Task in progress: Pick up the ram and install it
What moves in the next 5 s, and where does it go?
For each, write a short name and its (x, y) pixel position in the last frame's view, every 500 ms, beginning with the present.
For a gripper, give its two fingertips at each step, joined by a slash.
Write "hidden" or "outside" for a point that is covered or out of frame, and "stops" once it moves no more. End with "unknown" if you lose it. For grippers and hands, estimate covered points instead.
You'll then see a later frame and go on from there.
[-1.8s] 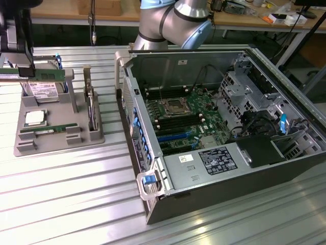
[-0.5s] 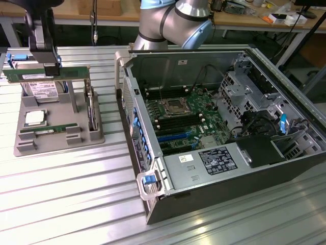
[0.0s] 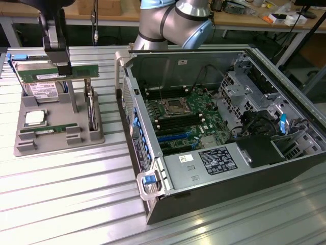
green RAM stick: (59, 73) (80, 72) (100, 71) (118, 70) (132, 69) (147, 68) (161, 67) (175, 67) (186, 66) (188, 65) (189, 64)
gripper: (65, 72)/(65, 73) (80, 71)/(80, 72) (101, 69)/(101, 71) (118, 68)/(119, 69) (133, 67)/(133, 68) (150, 66)/(151, 67) (162, 66)/(163, 67) (177, 65)/(177, 66) (190, 64)/(190, 65) (190, 64)/(190, 65) (194, 62)/(194, 63)

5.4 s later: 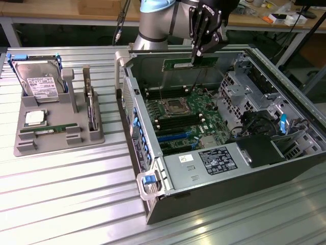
green RAM stick: (190, 64) (190, 65) (190, 66) (190, 68) (189, 71) (188, 71) (188, 71) (189, 69) stops
gripper: (194, 61)/(194, 62) (194, 62)/(194, 63) (194, 63)/(194, 64) (193, 65)/(194, 66) (192, 69)/(193, 70) (192, 70)/(192, 71) (192, 70)/(192, 71) (192, 70)/(192, 71) (194, 64)/(194, 65) stops

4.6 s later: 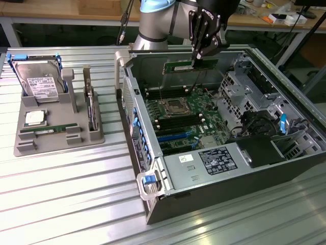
green RAM stick: (190, 66) (189, 66) (189, 66) (188, 66) (188, 68) (188, 72) (188, 77) (188, 81) (188, 86) (188, 92) (188, 99)
gripper: (194, 64)/(194, 65) (194, 64)/(194, 65) (193, 64)/(194, 65) (192, 63)/(192, 64) (191, 66)/(191, 67) (190, 71)/(191, 72) (193, 74)/(193, 75) (191, 79)/(192, 80) (191, 83)/(191, 84) (190, 89)/(191, 90) (191, 96)/(191, 97)

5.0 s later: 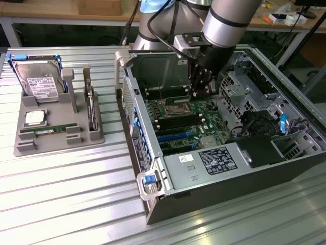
green RAM stick: (188, 99) (188, 104) (187, 108) (185, 111) (183, 115) (183, 116) (182, 117) stops
gripper: (191, 96)/(191, 97) (191, 102)/(191, 103) (190, 105)/(190, 106) (187, 109)/(187, 110) (185, 113)/(186, 114) (185, 114)/(185, 115) (185, 115)/(185, 116) stops

